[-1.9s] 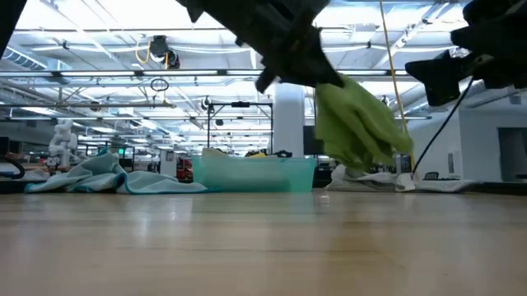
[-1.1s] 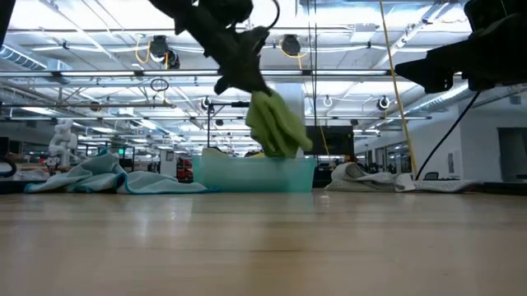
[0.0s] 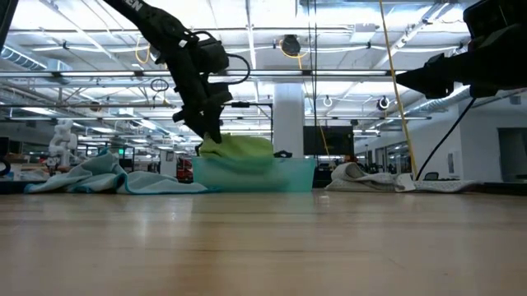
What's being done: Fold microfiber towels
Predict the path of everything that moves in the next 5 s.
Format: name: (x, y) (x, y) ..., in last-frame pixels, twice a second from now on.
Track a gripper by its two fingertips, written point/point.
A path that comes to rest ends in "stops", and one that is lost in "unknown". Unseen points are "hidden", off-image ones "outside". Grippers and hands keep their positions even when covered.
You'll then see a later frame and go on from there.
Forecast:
robot's left gripper: (211, 144)/(218, 143) (224, 118)/(233, 115) (263, 117)/(265, 117) (246, 141)/(246, 141) (258, 127)/(259, 127) (247, 163)/(247, 163) (251, 144)/(251, 144) (255, 145)/(255, 145) (242, 143)/(242, 143) (239, 114)/(239, 113) (235, 121)/(235, 121)
robot's right gripper: (422, 66)/(396, 78) (423, 70)/(397, 81) (425, 77)/(398, 87) (392, 81)/(379, 87) (370, 92)/(369, 96) (365, 91)/(366, 94) (365, 93)/(367, 99) (364, 92)/(367, 99) (365, 102)/(375, 108) (352, 126)/(365, 129) (363, 169)/(375, 169)

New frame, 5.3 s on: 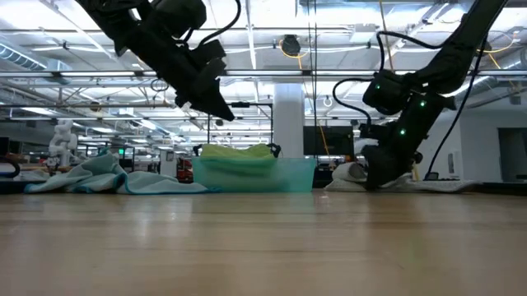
gray waffle-weave towel: (387, 181) (386, 171) (379, 158) (364, 139) (349, 120) (340, 107) (340, 105) (335, 113) (327, 126) (323, 125) (321, 132)
robot's left gripper: (234, 119)/(234, 119) (240, 111)/(240, 111) (247, 92)/(247, 92) (260, 84)/(260, 79) (272, 82)/(273, 80) (281, 65)/(285, 58) (280, 67)/(284, 58) (273, 59)/(274, 53) (287, 68)/(290, 70) (296, 65)/(306, 74) (297, 65)/(298, 65)
robot's right gripper: (370, 190)/(383, 187) (368, 178)/(368, 179) (354, 121)/(355, 123) (332, 74)/(333, 77) (328, 57)/(329, 60) (326, 51)/(328, 54) (327, 49)/(328, 52) (321, 58)/(323, 61) (309, 68)/(311, 71) (310, 67)/(312, 71) (315, 80)/(317, 84)

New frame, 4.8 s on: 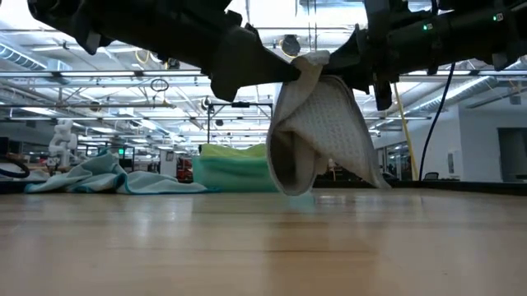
gray waffle-weave towel: (321, 127) (321, 139) (322, 145) (321, 146) (321, 151) (325, 150) (327, 151) (327, 151) (353, 140) (379, 128) (399, 119)
robot's left gripper: (300, 72)/(301, 74) (282, 41)/(282, 41) (271, 59)/(271, 59) (270, 65)/(270, 65) (264, 67)/(264, 67) (271, 62)/(271, 62) (280, 60)/(280, 60) (282, 58)/(283, 57) (281, 72)/(284, 64) (311, 78)/(323, 58) (270, 30)/(283, 22)
robot's right gripper: (310, 72)/(311, 75) (318, 71)/(325, 86) (333, 58)/(339, 90) (308, 37)/(312, 57) (440, 92)/(433, 99) outside/(347, 32) (266, 47)/(287, 61) (278, 63)/(280, 64) (303, 22)/(303, 22) outside outside

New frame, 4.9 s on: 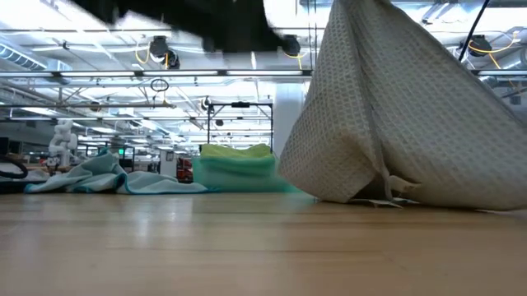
gray waffle-weave towel: (399, 119) (399, 119) (399, 119) (385, 118) (369, 120) (375, 120) (379, 119) (405, 117) (424, 115) (387, 118) (369, 124)
robot's left gripper: (282, 54)/(297, 50) (283, 32)/(287, 14) (351, 76)/(382, 63) (308, 89)/(345, 105) (300, 53)/(304, 59) outside (271, 62)/(271, 61) (290, 137)/(312, 129) (345, 156)/(383, 131) (298, 139)/(324, 142) (203, 152)/(205, 162)
robot's right gripper: outside outside outside outside (349, 6)/(349, 7) outside outside outside outside outside outside

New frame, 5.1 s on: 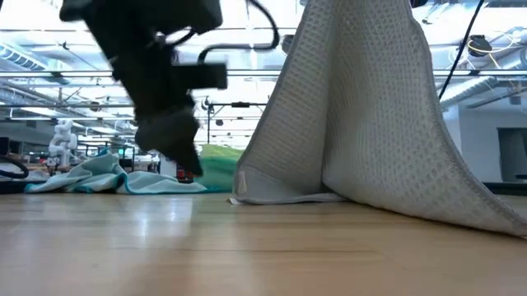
gray waffle-weave towel: (366, 125) (369, 125) (372, 125) (375, 125) (392, 123) (360, 102) (239, 98) (259, 101) (280, 136) (280, 160) (279, 168)
robot's left gripper: (198, 166)/(200, 176) (206, 179)/(223, 177) (245, 203)/(277, 194) (248, 206)/(258, 207) (245, 174)/(246, 175) (223, 20)/(223, 20) outside outside (169, 41)/(169, 41) (177, 94)/(177, 94) (175, 103)/(175, 104)
robot's right gripper: outside outside outside outside outside outside outside outside (357, 16)/(358, 16) (355, 80)/(355, 80) (365, 107)/(366, 108)

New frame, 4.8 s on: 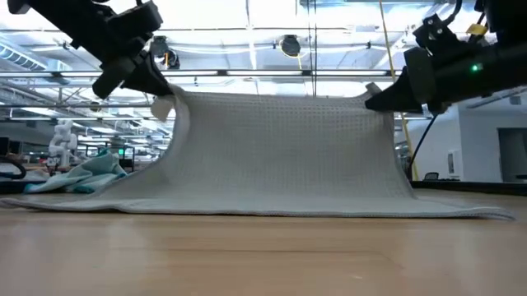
gray waffle-weave towel: (280, 164) (278, 173) (251, 183) (251, 183) (251, 183) (257, 186) (264, 191) (272, 196) stops
robot's left gripper: (175, 96)/(174, 97) (171, 109)/(170, 109) (171, 113)/(171, 113) (169, 114)/(169, 114) (173, 112)/(172, 112) (172, 113)/(171, 113) (163, 121)/(162, 122) (162, 126)/(156, 133) (146, 158)/(146, 158) (137, 194)/(145, 192) (148, 195)/(155, 190)
robot's right gripper: (365, 104)/(365, 104) (364, 112)/(367, 114) (364, 115)/(373, 121) (336, 153)/(349, 158) (324, 167)/(336, 173) (319, 190)/(328, 192) (316, 165)/(317, 165) (328, 147)/(328, 147) stops

